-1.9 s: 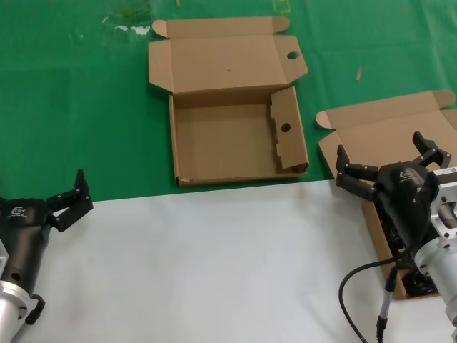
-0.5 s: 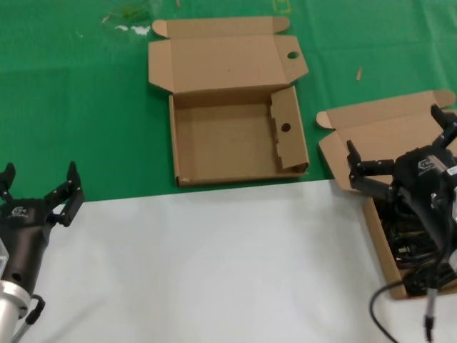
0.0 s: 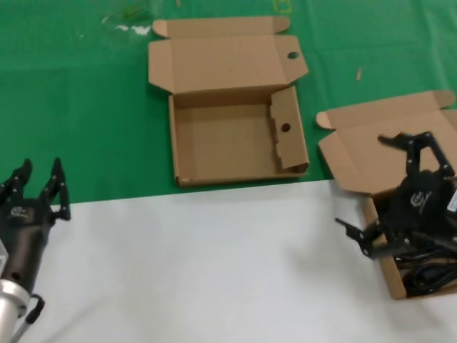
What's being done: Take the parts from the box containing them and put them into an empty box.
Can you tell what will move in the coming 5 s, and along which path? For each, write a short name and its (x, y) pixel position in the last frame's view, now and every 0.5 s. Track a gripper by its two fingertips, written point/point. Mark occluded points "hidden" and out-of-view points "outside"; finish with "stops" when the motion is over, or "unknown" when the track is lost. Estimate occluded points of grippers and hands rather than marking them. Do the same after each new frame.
robot's left gripper: (24, 161)/(56, 161) (35, 159)/(46, 159) stops
robot's right gripper: (338, 217)/(381, 140) (390, 285)/(397, 200) (429, 290)/(432, 211) (449, 275)/(450, 209) (446, 255)/(448, 212) (439, 232)/(439, 215) (441, 222)/(441, 217) (442, 217)/(443, 212) (440, 222)/(440, 206) (439, 235)/(441, 193) (440, 235)/(443, 192)

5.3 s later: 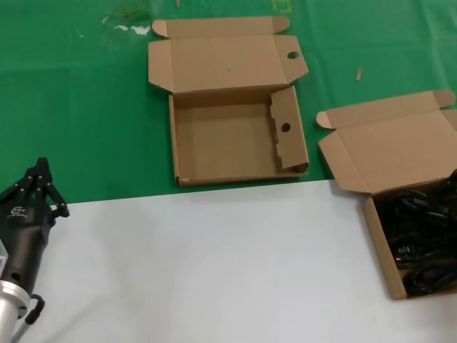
bundled black power cord: (433, 209) (433, 207) (420, 192) (336, 152) (243, 120) (214, 115) (208, 116) stops
robot's left gripper: (38, 159)/(43, 159) (38, 159)/(43, 159) (38, 159)/(43, 159) (38, 159)/(43, 159) (38, 159)/(43, 159) (38, 159)/(43, 159) (38, 159)/(43, 159) (38, 159)/(44, 159) (32, 160)/(50, 160) (15, 164)/(64, 163) (3, 168)/(72, 167)
robot's right gripper: (437, 229)/(440, 195) (432, 222)/(433, 209) (430, 210)/(430, 200) (339, 150)/(338, 138) (234, 121)/(233, 110) (218, 117)/(216, 105) (231, 115)/(228, 85) (243, 127)/(246, 76) (221, 140)/(239, 73) (215, 138)/(253, 74) (236, 133)/(291, 81)

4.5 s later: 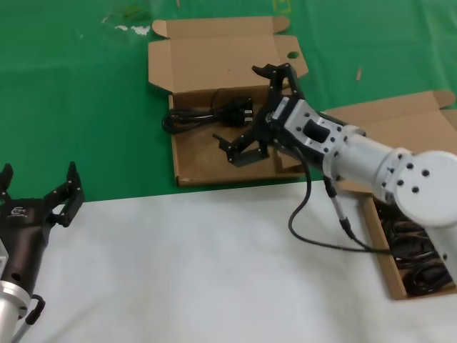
robot's left gripper: (15, 164)/(64, 163) (3, 168)/(72, 167) outside/(77, 170) stops
robot's right gripper: (215, 138)/(253, 74) (236, 133)/(291, 81) (281, 135)/(348, 102) (333, 148)/(405, 133) stops

